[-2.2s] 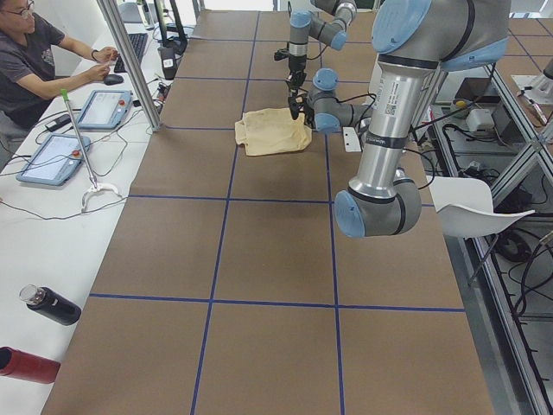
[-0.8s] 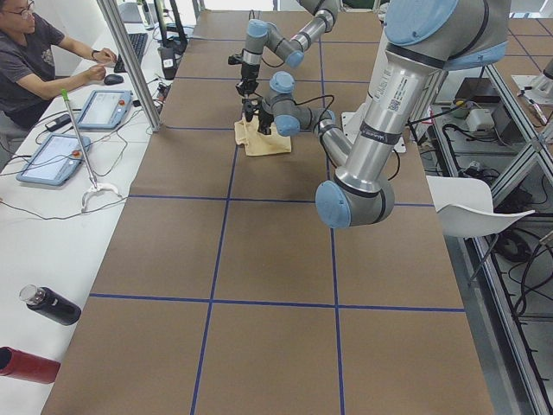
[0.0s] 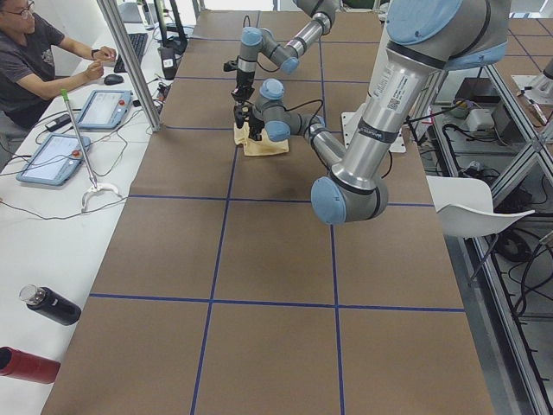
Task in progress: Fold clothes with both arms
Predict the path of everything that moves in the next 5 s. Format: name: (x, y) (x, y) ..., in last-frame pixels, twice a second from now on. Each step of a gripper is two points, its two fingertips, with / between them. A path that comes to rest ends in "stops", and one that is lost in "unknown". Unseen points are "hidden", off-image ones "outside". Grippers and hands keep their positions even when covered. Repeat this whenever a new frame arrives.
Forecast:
robot's left gripper: (250, 138)/(250, 137) (248, 139)/(248, 139) (248, 137)/(247, 135) (248, 143)/(245, 132) (241, 151)/(239, 133) (225, 162)/(228, 144) (208, 179)/(216, 161) (196, 190)/(207, 173) (186, 203)/(198, 186) (183, 211)/(196, 193) (180, 216)/(193, 198)
robot's right gripper: (240, 110)/(241, 109) (240, 111)/(240, 111) (236, 113)/(241, 111) (233, 112)/(244, 108) (235, 112)/(244, 107) (239, 110)/(242, 101) (235, 98)/(237, 87) (244, 109)/(244, 97) (260, 123)/(257, 112) (258, 133)/(255, 124) (253, 137)/(251, 127)

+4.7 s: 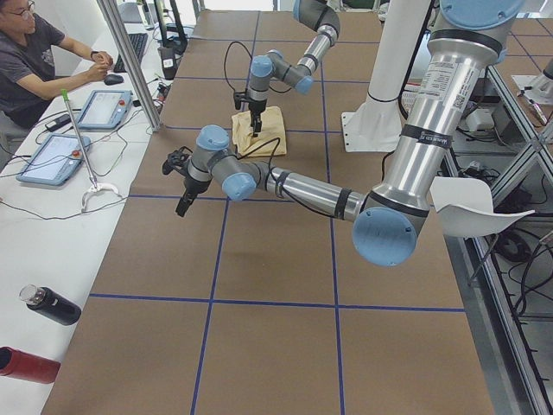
robot's right gripper: (256, 136)/(253, 127) (248, 136)/(247, 127) (235, 137)/(234, 127) (227, 133)/(226, 123) (232, 131)/(231, 120) (237, 133)/(236, 121) (236, 135)/(234, 123) (236, 137)/(235, 125) (240, 140)/(238, 127) (236, 143)/(234, 131) (233, 143)/(231, 131)

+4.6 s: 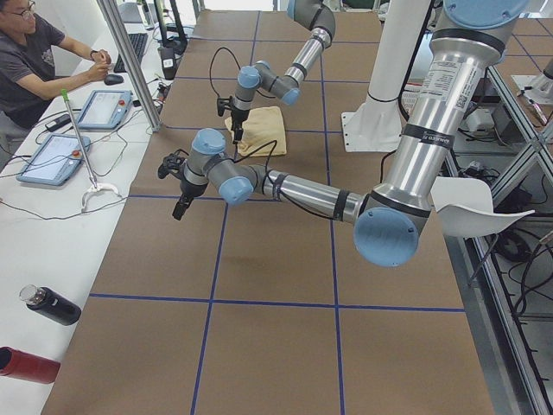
robot's left gripper: (178, 218)/(190, 200) (178, 218)/(190, 200) (177, 216)/(190, 197) (175, 207)/(188, 189) (174, 206)/(188, 188) (178, 220)/(192, 201) (170, 244)/(188, 225) (162, 285)/(183, 262) (208, 304)/(222, 275) (226, 299)/(235, 269) (228, 301)/(237, 270)
robot's right gripper: (235, 143)/(233, 131) (232, 143)/(230, 130) (226, 128)/(225, 116) (219, 99)/(221, 88) (218, 72)/(219, 63) (222, 56)/(224, 46) (228, 31)/(229, 22) (247, 12)/(246, 4) (259, 8)/(260, 1) (269, 8)/(270, 1) (272, 11)/(273, 4)

